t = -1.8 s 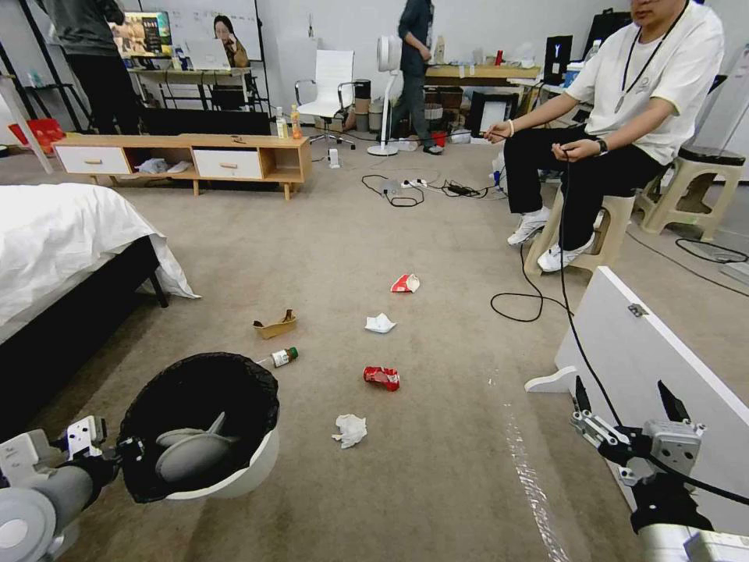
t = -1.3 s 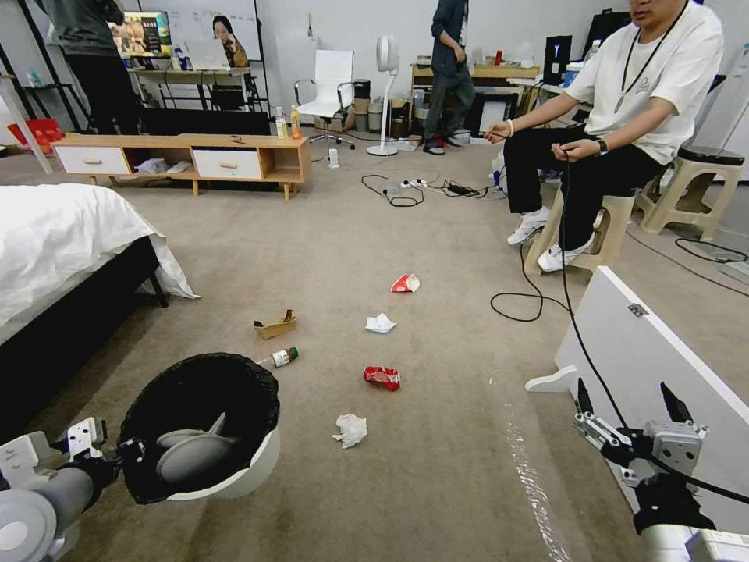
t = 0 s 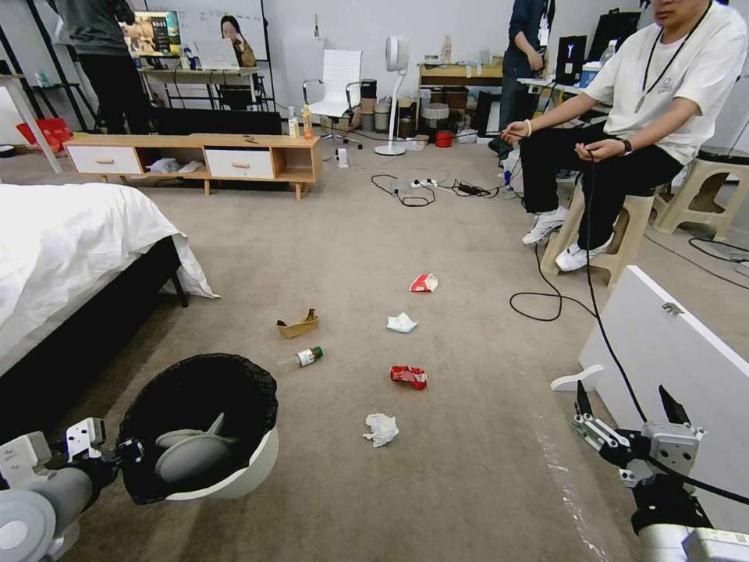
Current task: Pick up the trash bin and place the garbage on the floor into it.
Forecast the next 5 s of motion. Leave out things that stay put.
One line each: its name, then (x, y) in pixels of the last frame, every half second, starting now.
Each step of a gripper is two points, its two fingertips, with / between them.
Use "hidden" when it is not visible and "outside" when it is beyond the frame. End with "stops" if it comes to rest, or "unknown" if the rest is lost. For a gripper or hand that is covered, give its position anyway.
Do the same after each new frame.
white trash bin with black liner: (199, 429) (198, 429) (197, 429) (198, 430) (197, 430) (195, 430) (188, 431) (181, 433) (170, 443) (160, 456) (151, 468)
crumpled white tissue: (380, 429) (390, 430) (394, 430) (394, 430) (396, 466) (398, 496) (398, 501) stops
crushed red soda can: (408, 376) (415, 377) (420, 377) (420, 377) (424, 404) (427, 426) (428, 430) stops
robot's left gripper: (145, 441)/(146, 440) (144, 441)/(145, 440) (143, 441)/(144, 441) (144, 442)/(145, 442) (143, 443)/(144, 442) (143, 443)/(144, 443) (139, 443)/(140, 443) (128, 444)/(129, 444) (109, 453)/(110, 452) (101, 468)/(102, 467) (85, 484)/(87, 483)
robot's right gripper: (662, 395)/(580, 387) (662, 395)/(580, 388) (660, 392)/(579, 386) (654, 391)/(574, 387) (653, 392)/(573, 388) (652, 392)/(573, 387) (650, 389)/(570, 384) (636, 387)/(560, 386) (553, 412)/(498, 405) (501, 463)/(453, 452) (482, 501)/(437, 483)

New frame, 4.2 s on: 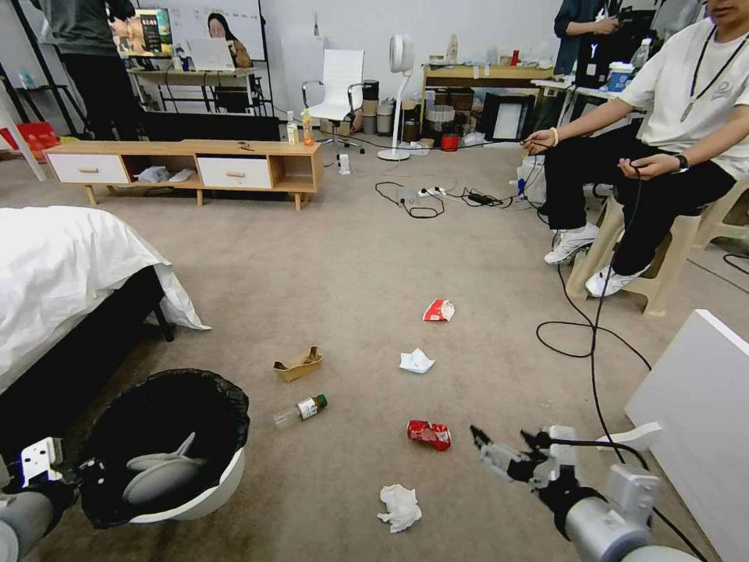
white trash bin with black liner: (166, 447) (155, 461) (150, 469) (151, 469) (159, 466) stops
crumpled white tissue: (399, 507) (399, 507) (399, 507) (399, 507) (399, 507) (399, 507) (399, 507) (399, 507) (398, 508) (406, 494) (420, 470)
robot's left gripper: (105, 458)/(106, 458) (91, 476)/(92, 476) (84, 486)/(85, 485) (86, 487)/(88, 486) (101, 482)/(102, 481) stops
robot's right gripper: (532, 426)/(481, 420) (488, 483)/(442, 468) (480, 503)/(437, 484) (448, 495)/(408, 477) (436, 502)/(395, 486) (434, 507)/(394, 493) (428, 508)/(388, 496) (427, 513)/(388, 503) (415, 513)/(391, 508) (410, 510)/(401, 508) (407, 498)/(407, 498)

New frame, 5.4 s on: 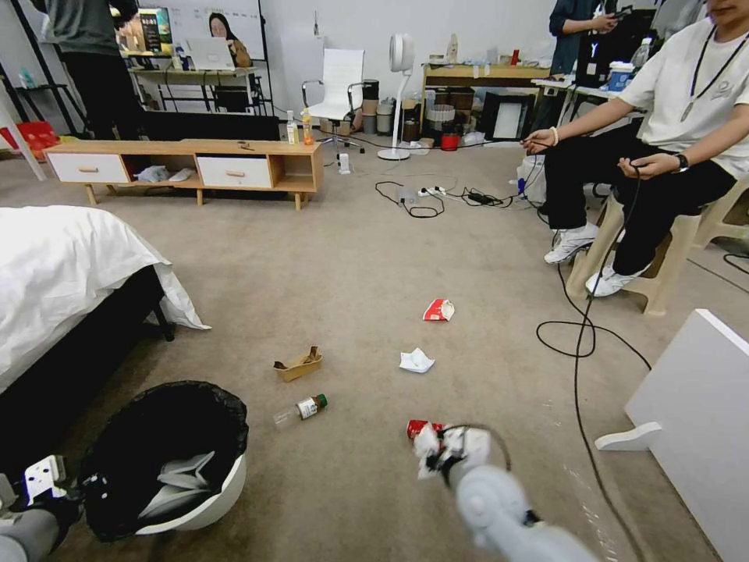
white trash bin with black liner: (165, 460) (187, 443) (205, 444) (206, 442) (206, 440) (206, 440) (206, 441) (204, 443) (200, 446) (194, 452) (188, 455)
crumpled white tissue: (431, 451) (411, 349) (291, 321) (217, 373) (206, 412) (222, 419) (234, 435) (251, 461) (250, 459) (244, 464) (240, 464)
robot's left gripper: (107, 476)/(108, 476) (131, 456)/(132, 456) (146, 454)/(148, 454) (150, 450)/(151, 449) (152, 447)/(153, 447) (151, 447)/(152, 447) (150, 450)/(151, 449) (149, 452)/(150, 452) (142, 456)/(144, 456) (136, 462)/(137, 461) (128, 464)/(129, 463)
robot's right gripper: (431, 455)/(431, 455) (416, 352)/(415, 352) (303, 322)/(302, 322) (215, 377)/(215, 377) (212, 409)/(212, 409) (233, 422)/(231, 423) (247, 411)/(212, 427) (262, 395)/(201, 421) (313, 301)/(254, 310) (433, 242)/(385, 237) (567, 263)/(508, 264)

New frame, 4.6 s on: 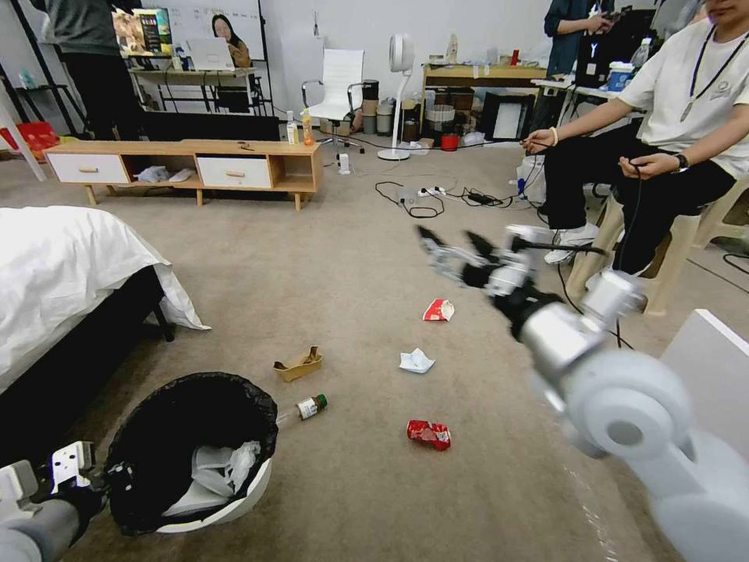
white trash bin with black liner: (192, 453) (187, 455) (184, 458) (185, 462) (184, 467) (184, 470) (179, 471) (175, 472) stops
crumpled white tissue: (242, 465) (240, 464) (238, 463) (240, 468) (238, 471) (237, 474) (232, 476) (228, 477) stops
crushed red soda can: (428, 434) (428, 434) (429, 434) (432, 435) (438, 436) (444, 438) (446, 440) (448, 444) (450, 454) (452, 465) (455, 474)
robot's left gripper: (133, 463)/(134, 463) (126, 465)/(127, 464) (124, 469)/(125, 468) (125, 472)/(126, 472) (123, 477)/(124, 476) (122, 480)/(123, 479) (115, 481)/(116, 481) (111, 482)/(112, 481) (106, 484)/(107, 484) stops
robot's right gripper: (475, 237)/(427, 232) (580, 270)/(517, 273) (584, 313)/(518, 318) (592, 329)/(523, 334) (583, 343)/(515, 348) (583, 347)/(515, 352) (581, 348)/(513, 354) stops

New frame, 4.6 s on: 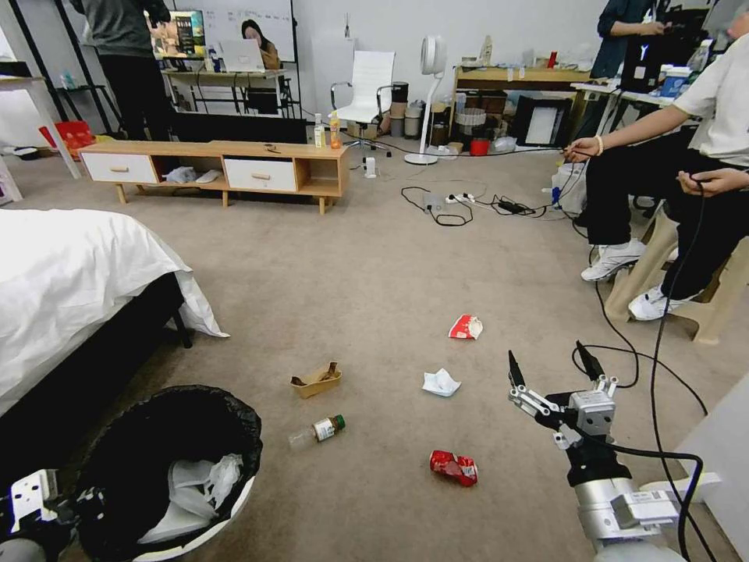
white trash bin with black liner: (171, 474) (171, 475) (171, 475) (171, 475) (174, 478) (178, 481) (176, 482) (173, 485) (171, 489) (170, 492) (169, 495)
crumpled white tissue: (224, 479) (224, 479) (224, 480) (225, 480) (229, 482) (233, 485) (231, 486) (228, 488) (225, 492) (225, 495) (224, 499)
crushed red soda can: (453, 467) (455, 476) (458, 485) (460, 494) stops
robot's left gripper: (104, 486)/(106, 485) (103, 489)/(104, 488) (102, 491)/(104, 490) (104, 487)/(105, 487) (112, 487)/(113, 487) (115, 494)/(116, 494) (113, 498)/(114, 498) (111, 500)/(112, 500) (111, 505)/(113, 504) (112, 509)/(113, 508) (109, 514)/(110, 514)
robot's right gripper: (579, 349)/(511, 357) (580, 349)/(512, 358) (577, 348)/(509, 358) (545, 397)/(490, 409) (534, 441)/(489, 466) (535, 465)/(497, 494) (492, 462)/(458, 491) (471, 478)/(440, 508) (476, 483)/(447, 513) (478, 480)/(450, 510) (476, 479)/(450, 506)

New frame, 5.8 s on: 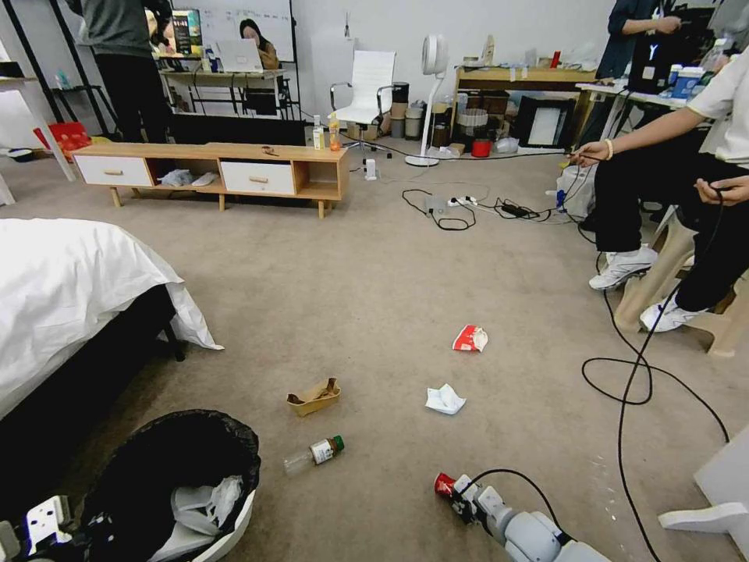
white trash bin with black liner: (170, 495) (177, 484) (179, 475) (182, 466) (185, 458) (186, 456) (188, 454) (189, 453) (190, 453) (187, 457) (185, 461)
crumpled white tissue: (225, 499) (232, 487) (234, 478) (237, 468) (240, 459) (242, 461) (244, 463) (245, 464) (246, 465) (243, 468) (241, 471)
crushed red soda can: (459, 493) (460, 437) (361, 410) (263, 383) (164, 356) (182, 383) (200, 411) (215, 432) (227, 448) stops
robot's left gripper: (110, 513)/(112, 513) (115, 500)/(116, 500) (124, 481)/(126, 481) (121, 468)/(123, 468) (121, 464)/(123, 463) (123, 461)/(124, 461) (126, 462)/(127, 461) (130, 461)/(131, 461) (131, 462)/(132, 462) (126, 467)/(128, 466) (117, 475)/(118, 474)
robot's right gripper: (459, 487)/(451, 496) (460, 437)/(450, 445) (437, 355)/(426, 363) (335, 292)/(320, 300) (169, 352)/(146, 366) (186, 398)/(166, 414) (208, 411)/(191, 425) (216, 414)/(195, 431) (230, 401)/(177, 442) (233, 361)/(169, 405) (395, 251)/(338, 267)

